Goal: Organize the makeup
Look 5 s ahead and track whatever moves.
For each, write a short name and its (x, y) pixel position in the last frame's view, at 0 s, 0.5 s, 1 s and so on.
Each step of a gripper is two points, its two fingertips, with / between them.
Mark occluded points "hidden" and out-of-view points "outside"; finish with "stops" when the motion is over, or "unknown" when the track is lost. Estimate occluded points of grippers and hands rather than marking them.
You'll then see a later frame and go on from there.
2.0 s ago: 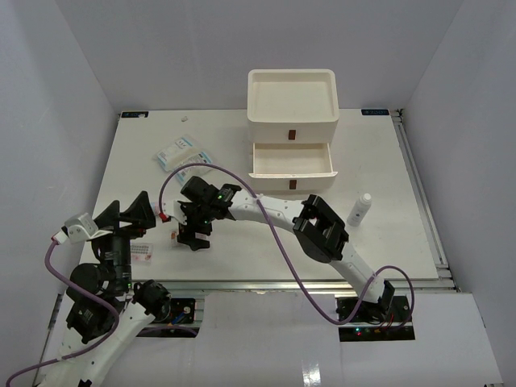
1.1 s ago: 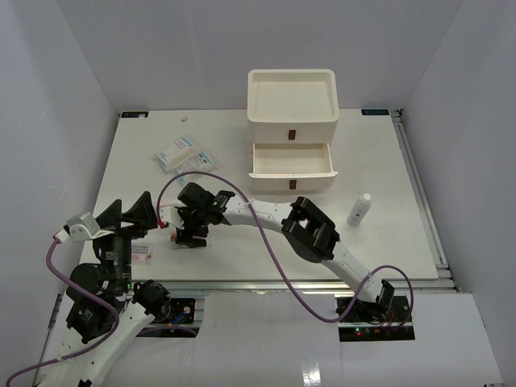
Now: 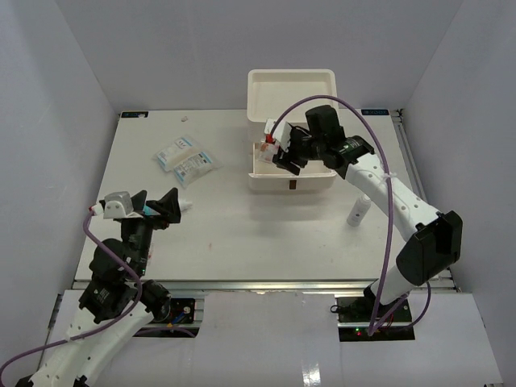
clear pink makeup packet: (274, 154) (295, 167) stops
clear false eyelash case: (137, 252) hidden hidden (137, 252) (137, 252) (137, 252) (137, 252) (138, 252) (140, 232) (190, 196) (246, 169)
robot's left gripper: (147, 189)/(176, 187) (163, 188)/(192, 189) (183, 196)/(208, 195) (174, 207)/(194, 192) (144, 240)/(156, 214) (130, 258)/(134, 233) (120, 267)/(123, 242) (122, 262)/(127, 242) (122, 254)/(126, 235) (166, 192)/(173, 177) (260, 146)/(276, 146)
robot's right gripper: (276, 165)/(281, 146) (291, 166)/(299, 142) (296, 185)/(305, 158) (308, 215)/(314, 192) (310, 217)/(316, 193) (313, 216)/(319, 192) (317, 212)/(324, 190) (319, 211)/(326, 188) (319, 211)/(325, 189) (322, 209)/(330, 187) (326, 207)/(335, 185)

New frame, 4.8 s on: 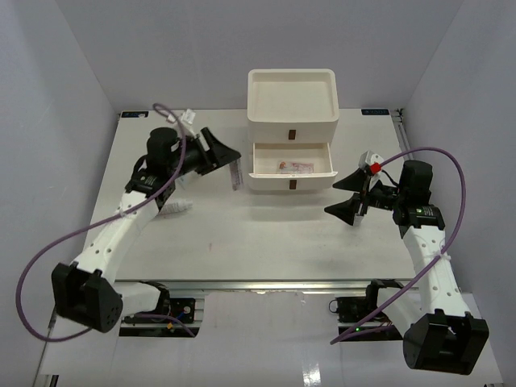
clear false eyelash case: (235, 172) (263, 164) (274, 163) (276, 164) (279, 166) (280, 167) (280, 167) (280, 167) (280, 167) (280, 167) hidden
robot's left gripper: (228, 160)/(240, 155) (274, 134)/(291, 143) (283, 135)/(295, 151) (287, 136)/(299, 155) (289, 134)/(305, 156) (303, 97)/(313, 112) (291, 116)/(299, 127) (292, 118)/(295, 124) stops
robot's right gripper: (324, 207)/(332, 185) (326, 207)/(335, 186) (326, 207)/(336, 186) (326, 208)/(335, 187) (325, 216)/(331, 191) (316, 233)/(315, 206) (303, 217)/(301, 202) (296, 209)/(296, 196) (294, 206)/(293, 194) (293, 201)/(293, 190) (291, 171)/(296, 157)

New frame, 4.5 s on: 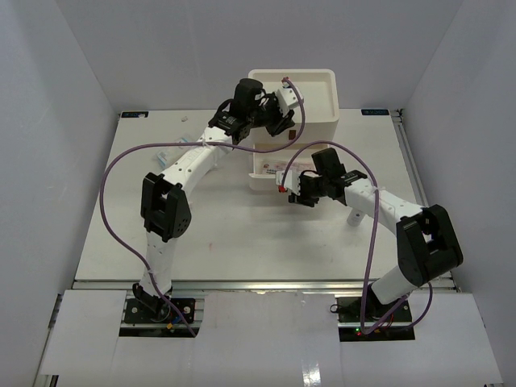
white drawer with brown tab: (292, 166) (291, 163) (291, 159) (290, 156) (290, 153) stops
robot's left gripper: (291, 120)/(294, 126) (292, 120)/(294, 126) (292, 120)/(294, 126) (291, 119)/(294, 125) (291, 119)/(294, 125) (291, 119)/(295, 124) (275, 106)/(295, 118) (231, 128)/(256, 137) (258, 180)/(278, 180) (271, 173)/(289, 171) (283, 163)/(295, 161)
robot's right gripper: (293, 201)/(293, 190) (291, 171)/(296, 157) (289, 162)/(296, 143) (283, 184)/(284, 167) (288, 175)/(290, 164) (287, 167)/(291, 153) (319, 158)/(334, 135) (350, 174)/(369, 161) (349, 179)/(366, 168) stops

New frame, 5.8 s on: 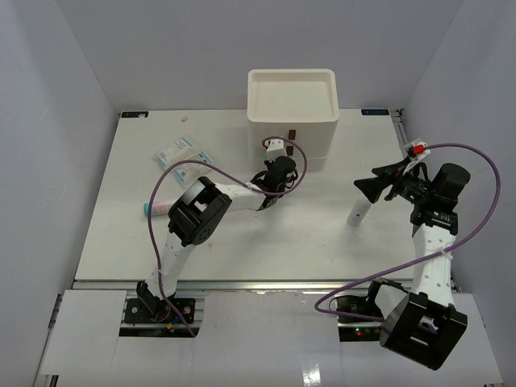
white drawer with brown tab: (288, 164) (289, 177) stops
robot's left gripper: (287, 166)/(288, 166) (289, 194)/(290, 194) (278, 192)/(299, 193) (250, 177)/(274, 185) (234, 184)/(257, 196) (220, 185)/(243, 202) (218, 184)/(242, 202) (217, 184)/(241, 202) (217, 184)/(240, 201) stops
robot's right gripper: (355, 180)/(372, 169) (356, 180)/(374, 169) (353, 187)/(368, 172) (334, 209)/(343, 185) (351, 207)/(370, 187) (354, 218)/(373, 203) (352, 218)/(371, 204) (344, 213)/(363, 201) (347, 209)/(362, 201) (347, 205)/(357, 198) (311, 178)/(318, 165)

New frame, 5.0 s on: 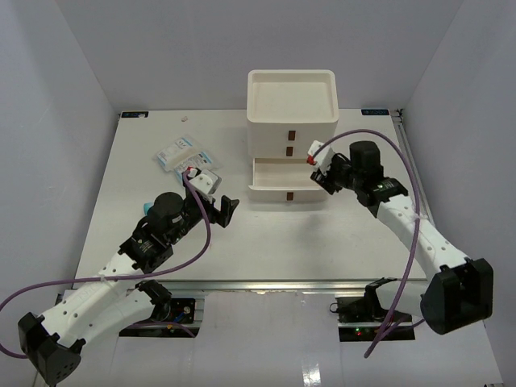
pink and teal bottle: (168, 208) (168, 208) (168, 208) (168, 208) (168, 208) (168, 208) (166, 208) (193, 198) (261, 172) hidden (290, 168)
robot's left gripper: (214, 183)/(238, 199) (209, 180)/(233, 196) (208, 180)/(233, 195) (207, 186)/(231, 195) (175, 211)/(189, 191) (172, 223)/(178, 199) (167, 219)/(170, 202) (174, 209)/(179, 197) (261, 174)/(272, 180) (279, 171)/(285, 185) (284, 164)/(287, 179)
robot's right gripper: (315, 179)/(322, 166) (299, 176)/(303, 163) (298, 178)/(304, 156) (311, 180)/(322, 160) (320, 196)/(331, 177) (327, 196)/(339, 178) (329, 195)/(341, 178) (332, 194)/(345, 177) (335, 195)/(348, 177) (337, 195)/(351, 178) (339, 195)/(352, 178)

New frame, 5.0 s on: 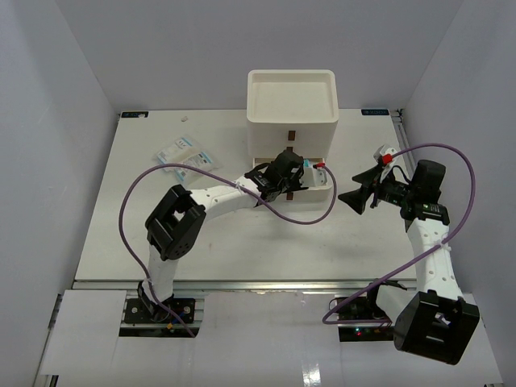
white drawer with brown tab: (289, 180) (289, 180) (289, 180) (289, 180) (289, 180) (289, 179) (287, 172) (288, 166) stops
robot's left gripper: (284, 164)/(287, 179) (284, 154)/(293, 176) (247, 148)/(259, 155) (226, 132)/(237, 130) (246, 112)/(257, 109) (249, 110)/(258, 110) (250, 110)/(258, 110) (250, 110)/(259, 110) (250, 110)/(259, 110) (244, 111)/(263, 112) (191, 135)/(216, 141)
robot's right gripper: (339, 195)/(352, 178) (337, 198)/(350, 180) (318, 219)/(321, 199) (297, 221)/(297, 215) (297, 216)/(297, 210) (294, 211)/(294, 205) (287, 194)/(288, 190) (293, 174)/(295, 168) (293, 174)/(298, 163) (299, 183)/(305, 163) (319, 208)/(323, 187)

